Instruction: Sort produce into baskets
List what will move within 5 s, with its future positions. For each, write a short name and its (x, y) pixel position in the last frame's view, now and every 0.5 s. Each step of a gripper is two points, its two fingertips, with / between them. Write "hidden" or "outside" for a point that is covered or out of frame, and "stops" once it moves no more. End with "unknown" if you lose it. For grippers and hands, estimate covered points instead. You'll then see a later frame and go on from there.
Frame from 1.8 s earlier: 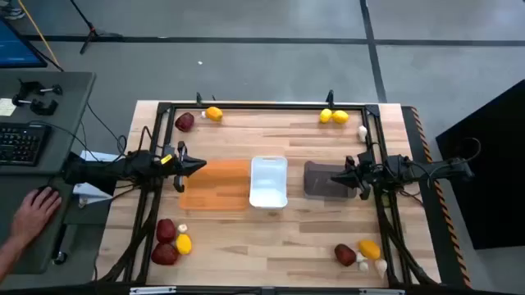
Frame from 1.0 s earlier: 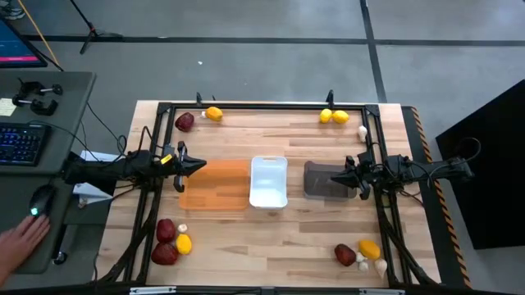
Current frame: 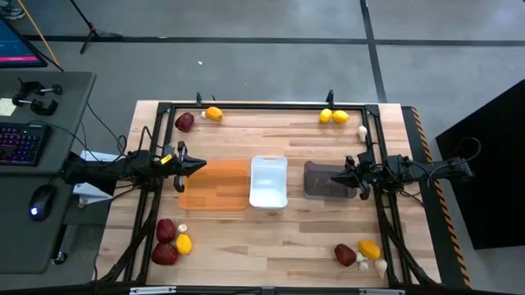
robot's left gripper: (206, 163)/(206, 163) (206, 163)/(206, 163) (206, 163)/(206, 163) (206, 163)/(206, 163) (196, 153)/(196, 153) (189, 185)/(182, 192) (224, 187)/(218, 200) (196, 233)/(184, 242) (190, 240)/(178, 247) (191, 238)/(180, 245) (198, 240)/(189, 246)

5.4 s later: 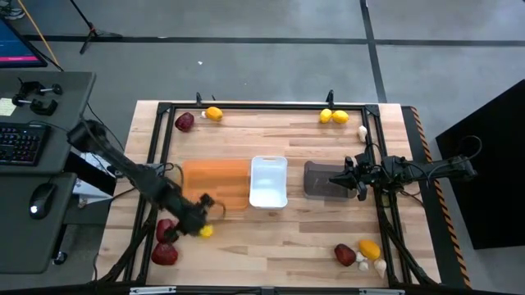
yellow lemon: (205, 230) (260, 188) (270, 187) (275, 186) stops
robot's left gripper: (212, 222)/(205, 229) (263, 183)/(262, 192) (270, 168)/(268, 184) (263, 154)/(262, 168) (261, 132)/(264, 140) (257, 115)/(257, 122) (245, 120)/(244, 132) (237, 116)/(238, 129) (236, 115)/(238, 127) (236, 114)/(238, 126) (235, 110)/(237, 122)
robot's right gripper: (329, 180)/(329, 180) (329, 180)/(329, 180) (329, 180)/(329, 180) (329, 180)/(329, 180) (343, 148)/(343, 148) (345, 132)/(345, 132) (332, 180)/(335, 176) (365, 242)/(375, 227) (366, 250)/(378, 237) (364, 255)/(373, 242) (368, 252)/(373, 244)

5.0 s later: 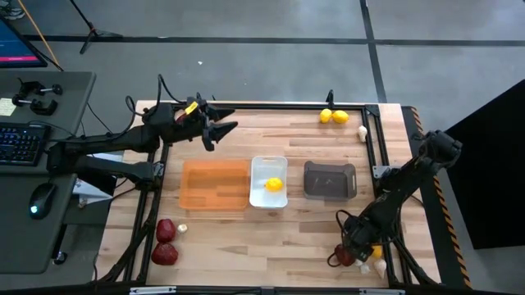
yellow lemon: (273, 184) (273, 184) (273, 184) (273, 184) (275, 197) stops
large orange-yellow lemon: (372, 248) (317, 189) (278, 167) (278, 164) (271, 172) stops
orange-yellow lemon: hidden (213, 114) hidden hidden hidden (213, 114) (213, 114) (213, 114) (213, 113) (225, 108) (252, 147)
robot's left gripper: (235, 110)/(237, 122) (229, 96)/(231, 107) (232, 102)/(231, 111) (234, 108)/(231, 119) (230, 99)/(238, 108) (212, 108)/(224, 112) (213, 101)/(221, 111) (208, 108)/(213, 120) (211, 109)/(215, 121) (222, 114)/(226, 121) (257, 144)/(260, 153)
robot's right gripper: (368, 252)/(373, 244) (308, 192)/(315, 185) (272, 169)/(278, 163) (270, 165)/(278, 160) (267, 159)/(279, 153) (270, 149)/(281, 143) (271, 149)/(283, 144) (272, 147)/(284, 143) (271, 150)/(283, 145) (272, 149)/(285, 144) (296, 134)/(308, 126)

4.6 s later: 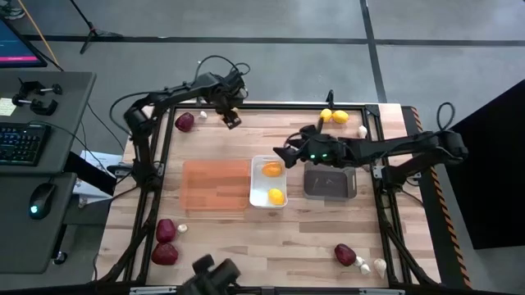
orange-yellow lemon: (231, 107) (258, 157) (262, 173) (262, 166) (265, 167) (263, 171) (261, 175) stops
yellow lemon: (326, 116) (326, 116) (326, 116) (326, 116) (326, 116) (326, 116) (326, 116) (325, 115) (323, 114) (318, 110) (308, 114)
robot's left gripper: (229, 115)/(233, 122) (260, 158)/(263, 167) (262, 172)/(266, 181) (262, 164)/(267, 173) (266, 166)/(270, 177) (259, 170)/(264, 182) (267, 151)/(273, 160) (253, 105)/(260, 117) (241, 88)/(249, 98) (247, 80)/(253, 92) (264, 103)/(269, 113)
robot's right gripper: (275, 147)/(287, 140) (299, 134)/(311, 125) (301, 131)/(313, 122) (301, 134)/(313, 126) (301, 134)/(313, 126) (301, 140)/(313, 135) (321, 116)/(338, 118) (312, 114)/(328, 119) (311, 113)/(325, 116) (322, 114)/(327, 114) (299, 126)/(305, 121)

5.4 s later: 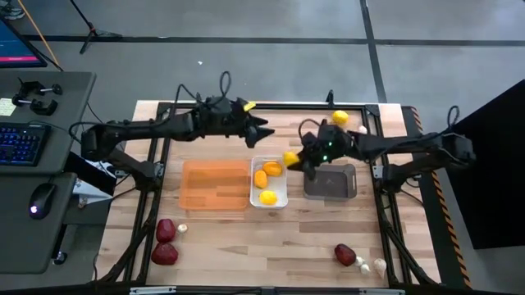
yellow lemon: (291, 159) (276, 181) stops
yellow lemon: (340, 116) (340, 116) (340, 116) (340, 116) (340, 116) (341, 116) (319, 126) (292, 143) (271, 168) (271, 169) (272, 173)
robot's left gripper: (267, 120)/(273, 129) (235, 100)/(242, 110) (228, 127)/(232, 137) (230, 126)/(234, 133) (227, 121)/(233, 127) (227, 121)/(233, 127) (222, 114)/(226, 121) (216, 110)/(221, 118) (217, 114)/(222, 123) (217, 114)/(222, 122) (223, 119)/(225, 126)
robot's right gripper: (287, 168)/(289, 162) (273, 177)/(277, 167) (307, 135)/(319, 131) (337, 109)/(349, 110) (335, 118)/(346, 114) (336, 123)/(345, 118) (328, 115)/(334, 112) (287, 153)/(290, 149) (268, 171)/(273, 166) (269, 172)/(276, 166) (270, 167)/(276, 155)

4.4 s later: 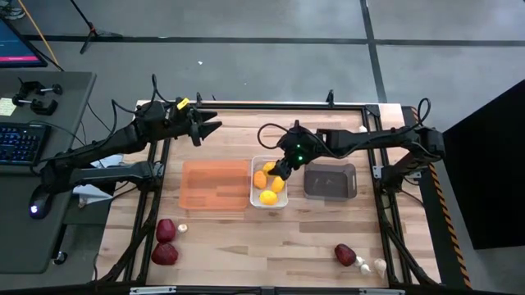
dark red apple: (166, 230) (166, 230) (166, 230) (166, 230) (166, 230) (166, 230) (165, 231) (165, 230) (167, 229) (187, 211) (212, 182)
robot's left gripper: (217, 114)/(222, 122) (221, 117)/(223, 124) (227, 151)/(234, 160) (184, 210)/(193, 222) (161, 223)/(171, 237) (154, 228)/(170, 235) (156, 227)/(173, 230) (158, 226)/(174, 228) (161, 224)/(175, 227) (180, 208)/(190, 213) (206, 171)/(214, 180)
robot's right gripper: (269, 173)/(275, 167) (269, 172)/(276, 161) (286, 136)/(293, 122) (284, 138)/(292, 124) (281, 143)/(289, 128) (281, 143)/(288, 128) (281, 143)/(289, 128) (282, 143)/(289, 128) (282, 143)/(289, 128) (282, 144)/(289, 129) (286, 146)/(291, 131)

